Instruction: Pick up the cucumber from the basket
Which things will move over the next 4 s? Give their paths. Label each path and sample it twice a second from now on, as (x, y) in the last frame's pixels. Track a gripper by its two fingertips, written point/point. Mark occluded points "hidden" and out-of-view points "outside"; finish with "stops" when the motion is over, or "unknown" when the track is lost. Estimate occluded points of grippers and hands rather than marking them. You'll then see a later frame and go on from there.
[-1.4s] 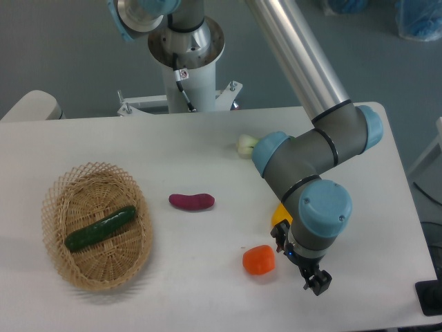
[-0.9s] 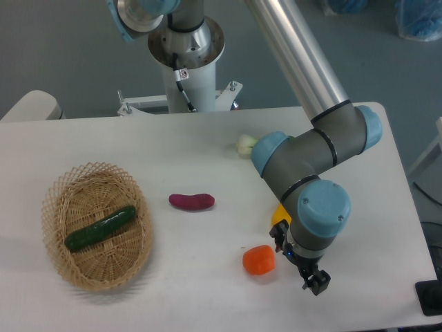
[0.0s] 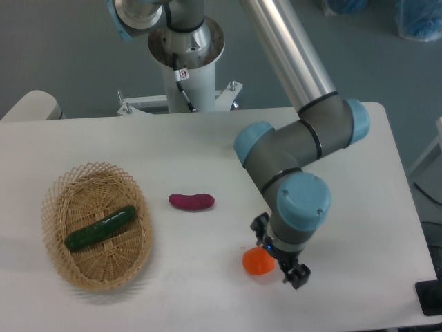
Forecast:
dark green cucumber: (100, 228) (100, 228) (100, 228) (100, 228) (100, 228) (102, 233) (124, 241) (184, 255) (243, 269)
gripper: (289, 281)/(264, 246) (238, 256)/(215, 223) (169, 236)/(147, 206) (117, 238)/(94, 210) (114, 241)/(91, 216) (102, 233)/(101, 231) (118, 240)/(116, 238) (189, 253)/(186, 252) (256, 263)/(254, 261)

